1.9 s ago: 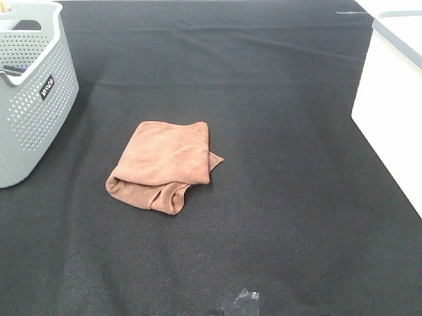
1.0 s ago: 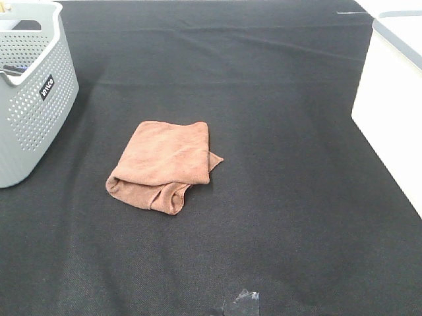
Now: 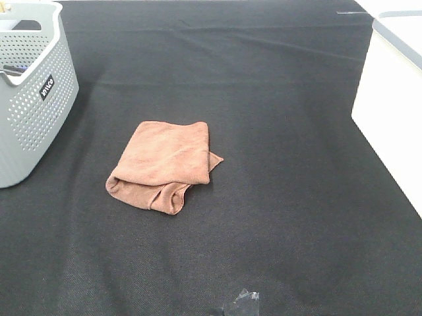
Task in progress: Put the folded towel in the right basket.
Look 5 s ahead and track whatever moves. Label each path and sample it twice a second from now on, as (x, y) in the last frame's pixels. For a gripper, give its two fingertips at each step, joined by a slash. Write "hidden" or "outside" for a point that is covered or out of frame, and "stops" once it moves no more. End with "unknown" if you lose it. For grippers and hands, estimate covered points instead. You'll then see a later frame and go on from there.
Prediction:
folded orange towel: (164, 166) (164, 166) (164, 166) (164, 166) (164, 166) (164, 166) (164, 166) (164, 166) (163, 166) (155, 166) (143, 156)
black robot gripper: outside outside outside outside outside outside (257, 90)/(310, 119) (225, 120)/(268, 151) (188, 140)/(225, 174) (147, 154)/(177, 179) (127, 166)/(140, 172)

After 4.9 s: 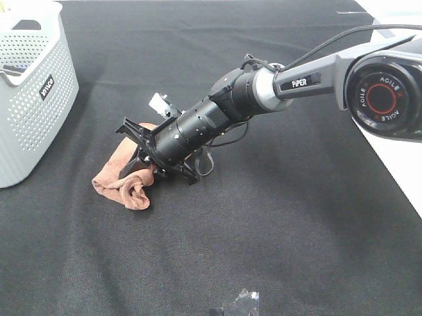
folded orange towel: (137, 166) (180, 90) (206, 45) hidden hidden hidden hidden hidden hidden hidden hidden
black robot gripper: (120, 176)/(134, 182) (170, 95)/(180, 100) (200, 46)/(208, 51) outside outside outside outside outside outside outside outside

